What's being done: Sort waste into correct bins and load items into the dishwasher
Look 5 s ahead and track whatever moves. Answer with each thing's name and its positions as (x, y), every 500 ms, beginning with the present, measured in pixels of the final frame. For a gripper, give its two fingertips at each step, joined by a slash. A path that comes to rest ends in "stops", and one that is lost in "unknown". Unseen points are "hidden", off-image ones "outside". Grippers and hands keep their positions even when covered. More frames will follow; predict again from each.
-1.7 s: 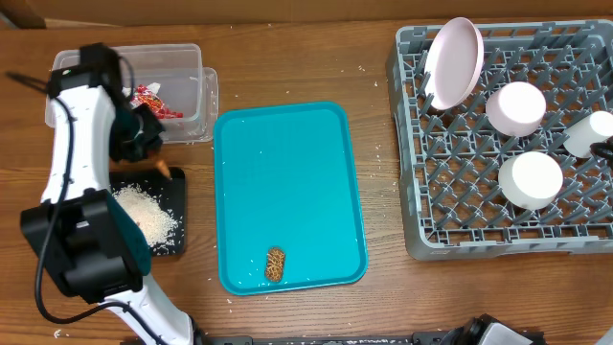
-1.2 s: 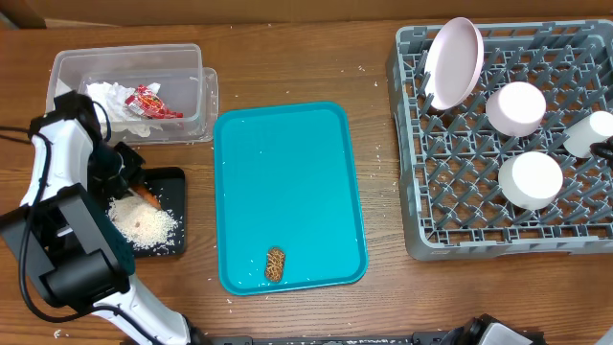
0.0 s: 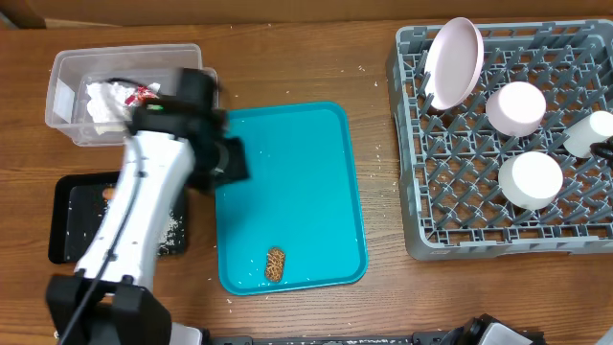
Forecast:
brown textured food piece: (275, 264) (275, 264) (274, 267) (273, 270) (272, 271) (270, 272) (259, 247) hidden (126, 207) (128, 219) (128, 222)
robot's left gripper: (229, 184)/(252, 179) (261, 233)/(286, 236) (263, 252)/(286, 256) (254, 272)/(292, 277) (255, 274)/(288, 278) (263, 276)/(277, 278) (259, 264)/(273, 264) (192, 196)/(206, 188) (124, 209)/(134, 196) (119, 222)/(130, 206) (132, 190)/(147, 172)

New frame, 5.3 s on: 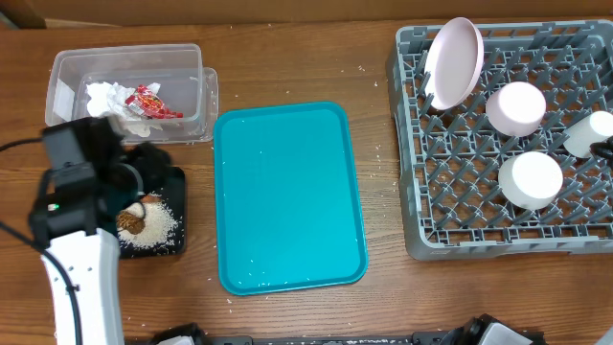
robot's left gripper: (154, 169)/(173, 157) (219, 175)/(265, 170) (214, 202)/(262, 195) (220, 177)/(265, 189) (207, 205)/(252, 224) (183, 204)/(233, 216) (172, 198)/(225, 207) stops
robot's right gripper: (605, 152)/outside (605, 152)/outside (605, 152)/outside (605, 152)/outside (605, 152)/outside (605, 152)/outside (605, 152)/outside (605, 152)/outside (605, 152)/outside (605, 152)/outside (611, 135)/outside

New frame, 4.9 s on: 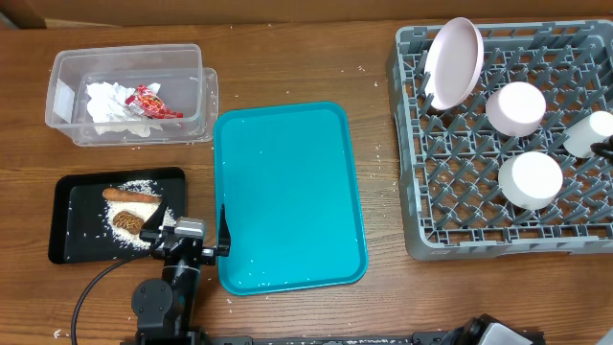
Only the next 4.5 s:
robot's right gripper: (608, 149)/outside (525, 110)/(570, 143) (465, 165)/(504, 178) (457, 183)/(496, 190) (443, 193)/(486, 190) stops

